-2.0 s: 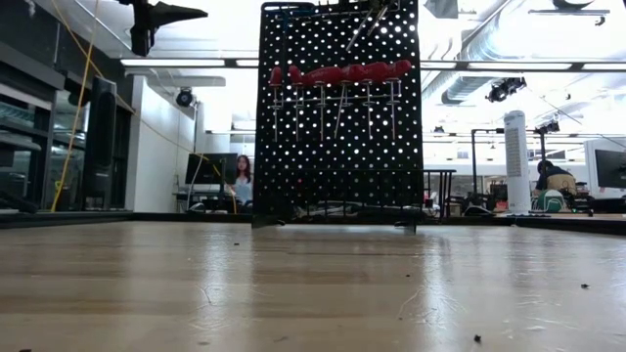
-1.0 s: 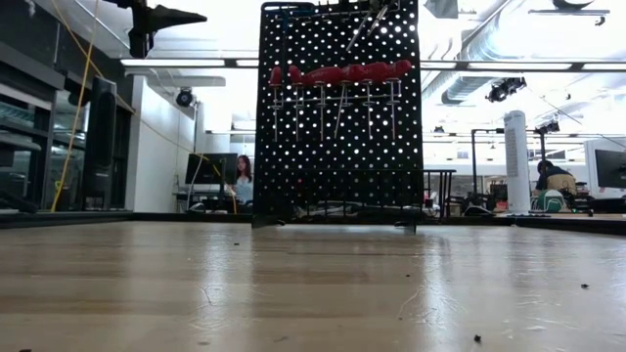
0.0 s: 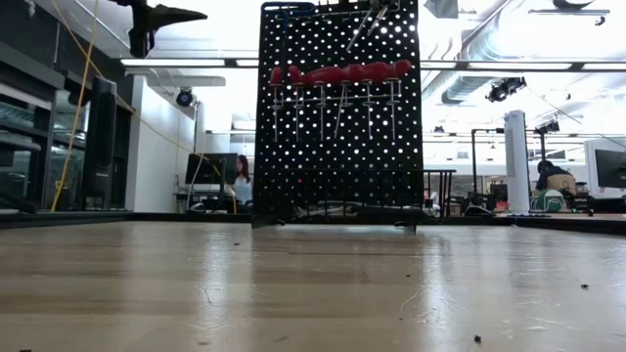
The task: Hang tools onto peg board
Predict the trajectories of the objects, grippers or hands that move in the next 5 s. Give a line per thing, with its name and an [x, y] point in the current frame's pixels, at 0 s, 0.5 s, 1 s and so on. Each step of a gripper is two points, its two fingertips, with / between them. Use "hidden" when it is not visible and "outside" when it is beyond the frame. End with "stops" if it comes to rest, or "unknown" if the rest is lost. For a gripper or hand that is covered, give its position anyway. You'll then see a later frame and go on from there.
robot's left gripper: [208, 3]/outside outside [208, 0]/outside outside [211, 4]/outside [214, 11]/outside [214, 6]/outside outside [188, 23]/[188, 23] [189, 41]/[189, 41] [190, 45]/[190, 45]
robot's right gripper: outside outside outside [355, 17]/[363, 37] [343, 18]/[348, 40] [343, 13]/[347, 36] outside/[361, 2] outside outside outside outside

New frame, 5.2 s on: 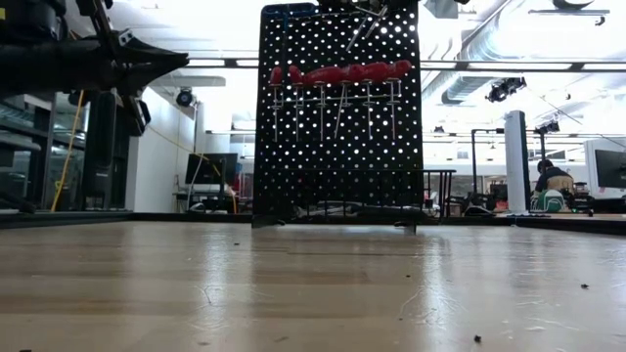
robot's left gripper: [190, 46]/[190, 46] [190, 50]/[190, 50] [190, 52]/[190, 52] [190, 55]/[190, 55] [189, 56]/[189, 56] [194, 71]/[194, 71] [195, 73]/[195, 73] [195, 77]/[195, 77] stops
robot's right gripper: [390, 11]/[390, 11] [377, 32]/[377, 32] [356, 41]/[356, 41] [340, 52]/[340, 52] [387, 42]/[387, 42] [433, 24]/[433, 24] [417, 98]/[417, 98] [464, 163]/[464, 163] [551, 121]/[551, 121] outside outside

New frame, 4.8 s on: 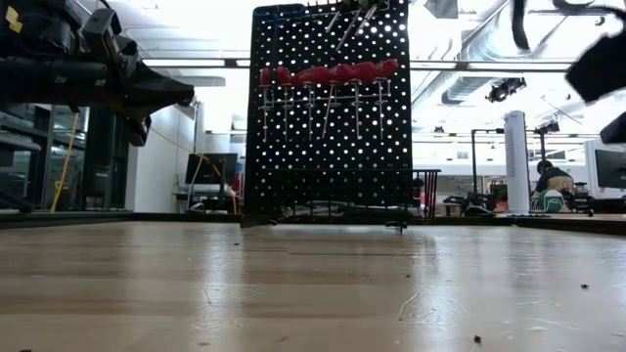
robot's left gripper: [195, 79]/[195, 79] [195, 79]/[195, 79] [195, 80]/[195, 80] [195, 58]/[195, 58] outside outside outside outside outside outside outside

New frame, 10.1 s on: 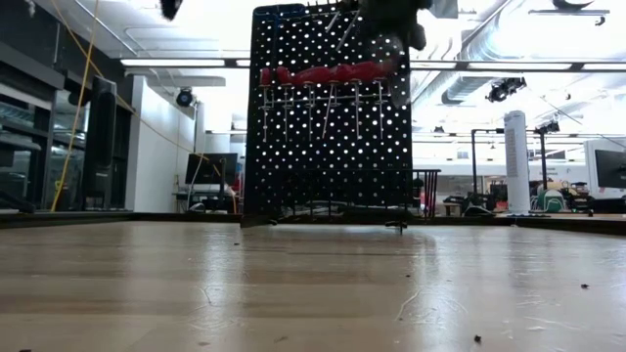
black-framed safety glasses: [389, 70] [388, 137] [378, 168] [375, 177] [374, 180] stops
robot's left gripper: outside outside outside [201, 14]/[201, 14] [205, 43]/[205, 43] [192, 76]/[192, 76] [192, 79]/[192, 79] [192, 82]/[192, 82] [181, 70]/[181, 70] [159, 46]/[159, 46] [158, 70]/[158, 70]
robot's right gripper: [361, 33]/[361, 33] [350, 125]/[350, 125] [347, 136]/[364, 140] [416, 135]/[427, 143] [499, 71]/[500, 72] [507, 11]/[507, 11] [433, 73]/[433, 73] [468, 136]/[468, 136] [511, 211]/[511, 211] [495, 67]/[495, 67] [494, 71]/[494, 71]

